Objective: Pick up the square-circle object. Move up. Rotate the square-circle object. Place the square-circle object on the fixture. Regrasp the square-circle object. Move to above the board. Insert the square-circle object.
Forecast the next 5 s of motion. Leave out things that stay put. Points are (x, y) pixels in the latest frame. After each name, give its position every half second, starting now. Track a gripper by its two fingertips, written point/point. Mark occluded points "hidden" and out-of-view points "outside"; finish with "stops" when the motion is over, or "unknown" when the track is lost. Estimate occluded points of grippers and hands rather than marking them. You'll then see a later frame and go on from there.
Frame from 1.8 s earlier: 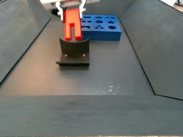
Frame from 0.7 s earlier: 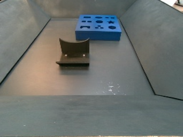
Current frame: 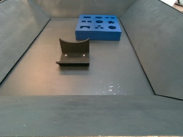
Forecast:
red square-circle object: hidden hidden hidden hidden hidden hidden hidden (104, 0) (106, 1) (108, 4) (109, 5)
gripper: outside outside outside outside outside outside outside outside outside outside (106, 2)/(112, 2)

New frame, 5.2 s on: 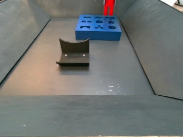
red square-circle object: (109, 6) (110, 7) (110, 7) (111, 8) (111, 9) (112, 9) (111, 9) (110, 8) (111, 9) stops
gripper: (106, 4)/(112, 4) (107, 5)/(113, 5) (107, 5)/(113, 5) (107, 5)/(113, 5) (108, 6)/(114, 6) (109, 6)/(115, 6) (108, 6)/(114, 6) (107, 6)/(113, 6) (108, 7)/(114, 7) (108, 8)/(114, 7) (109, 9)/(115, 8)

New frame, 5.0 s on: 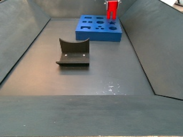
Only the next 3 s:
red square-circle object: (112, 10) (112, 10) (112, 10) (112, 10) (112, 13) (113, 16) (114, 17)
blue board with shaped holes: (99, 28) (100, 29) (102, 29) (103, 29) (102, 29) (104, 30) (105, 30)
gripper: (109, 9)/(115, 8) (108, 9)/(115, 9) (109, 9)/(114, 9) (109, 9)/(115, 9) (108, 11)/(114, 11) (110, 17)/(115, 16) (110, 17)/(116, 16)

